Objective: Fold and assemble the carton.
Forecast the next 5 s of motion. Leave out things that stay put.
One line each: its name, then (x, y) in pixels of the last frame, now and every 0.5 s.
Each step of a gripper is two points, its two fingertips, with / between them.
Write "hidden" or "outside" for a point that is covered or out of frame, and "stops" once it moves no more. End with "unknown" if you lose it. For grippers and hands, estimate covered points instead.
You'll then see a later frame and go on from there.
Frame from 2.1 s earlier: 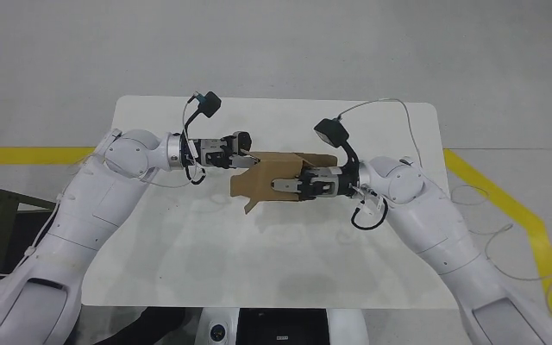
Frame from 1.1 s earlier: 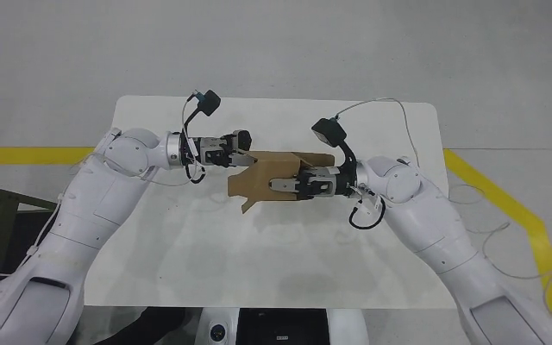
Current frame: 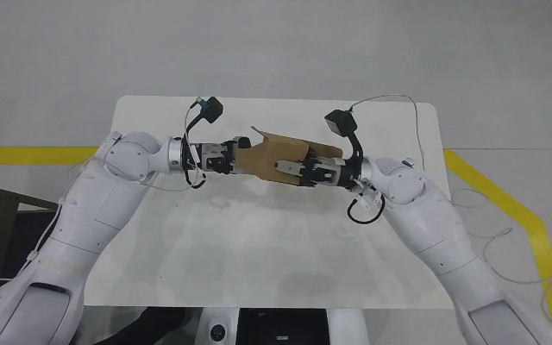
brown cardboard carton: (285, 159) (283, 161) (282, 166) (284, 178) (280, 175) (277, 176) (277, 176) (286, 170) (296, 163) (293, 164) (287, 172)
robot's left gripper: (249, 147)/(255, 171) (252, 150)/(257, 174) (247, 145)/(253, 169) (235, 131)/(242, 153) (241, 141)/(247, 164) (245, 143)/(251, 167) (247, 143)/(252, 167) (244, 142)/(250, 165) (241, 138)/(246, 164) (236, 140)/(247, 162) (243, 143)/(251, 167)
robot's right gripper: (276, 164)/(275, 164) (273, 165)/(273, 165) (274, 169)/(274, 169) (271, 191)/(271, 191) (272, 181)/(272, 181) (268, 185)/(267, 184) (265, 186)/(265, 186) (273, 178)/(273, 178) (287, 166)/(287, 165) (279, 170)/(279, 170) (267, 183)/(267, 182)

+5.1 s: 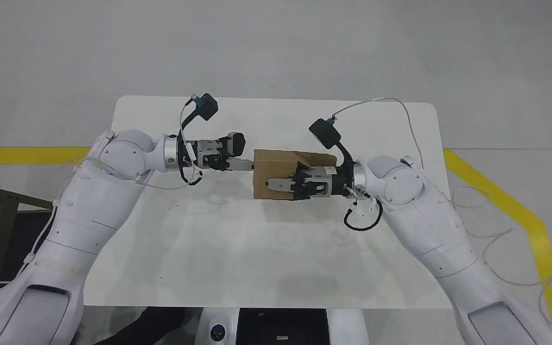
robot's left gripper: (244, 143)/(252, 168) (249, 148)/(255, 173) (252, 149)/(258, 174) (255, 150)/(260, 174) (238, 137)/(245, 165) (229, 133)/(240, 175) (224, 135)/(237, 181) (232, 146)/(243, 198) (247, 153)/(254, 205) (256, 155)/(263, 206) (260, 152)/(270, 201)
robot's right gripper: (266, 183)/(266, 183) (263, 186)/(263, 186) (263, 186)/(262, 185) (263, 183)/(263, 183) (268, 180)/(268, 180) (263, 178)/(266, 177) (269, 179)/(280, 177) (282, 181)/(292, 174) (293, 185)/(304, 175) (301, 179)/(301, 179) (306, 190)/(307, 189)

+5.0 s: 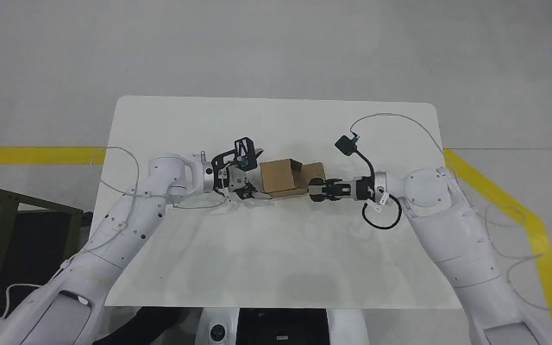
brown cardboard carton: (289, 178) (290, 178) (289, 184) (289, 185) (288, 186) (286, 187) stops
robot's left gripper: (260, 152)/(270, 201) (266, 154)/(273, 203) (270, 159)/(274, 209) stops
robot's right gripper: (306, 190)/(307, 189) (306, 193)/(306, 193) (291, 190)/(291, 190) (296, 185)/(297, 185) (302, 180)/(302, 180) (289, 188)/(289, 188) (279, 191)/(280, 192) (286, 186)/(286, 186) (310, 188)/(310, 188) (321, 198)/(327, 200) (312, 196)/(319, 199)

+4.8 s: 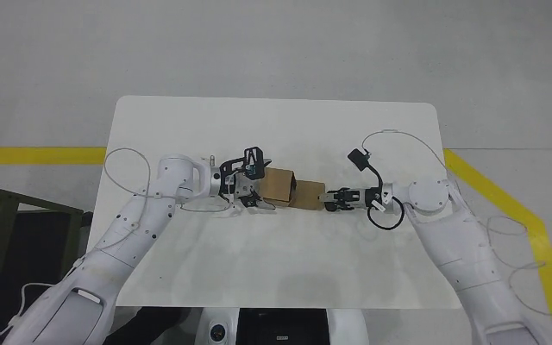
brown cardboard carton: (286, 189) (282, 189) (278, 189) stops
robot's right gripper: (318, 197)/(324, 201) (303, 192)/(309, 195) (291, 191)/(296, 193) (286, 193)/(290, 196) (289, 191)/(292, 193) (293, 192)/(294, 194) (294, 192)/(296, 194) (294, 192)/(297, 194) (286, 194)/(289, 195) (288, 193)/(292, 195) (293, 199)/(293, 199)

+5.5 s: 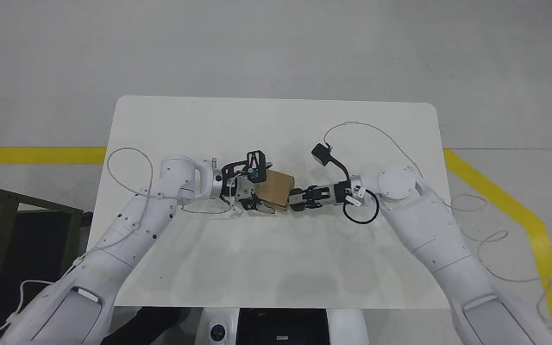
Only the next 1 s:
robot's left gripper: (269, 165)/(273, 215) (268, 164)/(273, 213) (253, 142)/(262, 193)
robot's right gripper: (287, 200)/(287, 200) (291, 196)/(293, 197) (311, 183)/(313, 179)

